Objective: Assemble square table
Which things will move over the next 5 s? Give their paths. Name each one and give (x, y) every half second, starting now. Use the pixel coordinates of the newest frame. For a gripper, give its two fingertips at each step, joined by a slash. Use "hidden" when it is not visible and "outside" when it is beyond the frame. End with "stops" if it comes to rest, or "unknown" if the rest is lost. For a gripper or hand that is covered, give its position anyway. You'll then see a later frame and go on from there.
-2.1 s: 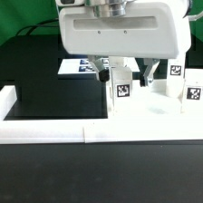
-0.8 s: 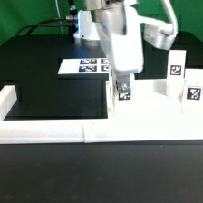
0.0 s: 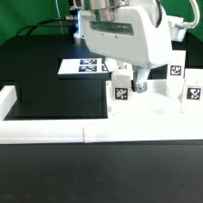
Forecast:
gripper: (117, 82)/(138, 90) (104, 87)/(144, 87) (112, 87)/(135, 88) (117, 84)/(125, 88) (123, 84)/(125, 90) (111, 84)/(138, 91) (104, 88)/(145, 87) (115, 87)/(132, 88) (123, 85)/(127, 91) (121, 85)/(129, 95) (112, 88)/(142, 94)

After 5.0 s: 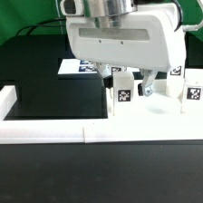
white table leg: (123, 93) (123, 93) (123, 93) (123, 93) (123, 93) (123, 93) (123, 93) (120, 92) (111, 91) (109, 91) (110, 91)
white square tabletop: (155, 100) (155, 100) (155, 100) (155, 100) (155, 100) (155, 100) (155, 100) (153, 99) (148, 97) (146, 98) (146, 99)
white table leg: (193, 90) (193, 90) (193, 90) (193, 90) (193, 90) (193, 90) (193, 90) (190, 90) (183, 90) (181, 90) (181, 90)
white table leg: (176, 74) (176, 74) (176, 74) (176, 74) (176, 74) (176, 74) (176, 74) (176, 72) (176, 68) (175, 70) (173, 72)
white table leg: (118, 75) (118, 75) (118, 75) (118, 75) (118, 75) (118, 75) (118, 75) (118, 73) (117, 69) (116, 70) (115, 73)
gripper: (112, 88)/(142, 94) (108, 91)/(143, 92) (111, 90)/(128, 92) (114, 88)/(117, 94) (116, 85)/(115, 98) (111, 86)/(135, 96) (105, 89)/(145, 89) (113, 89)/(133, 90) (108, 85)/(123, 89) (104, 83)/(118, 88) (100, 72)/(129, 80)

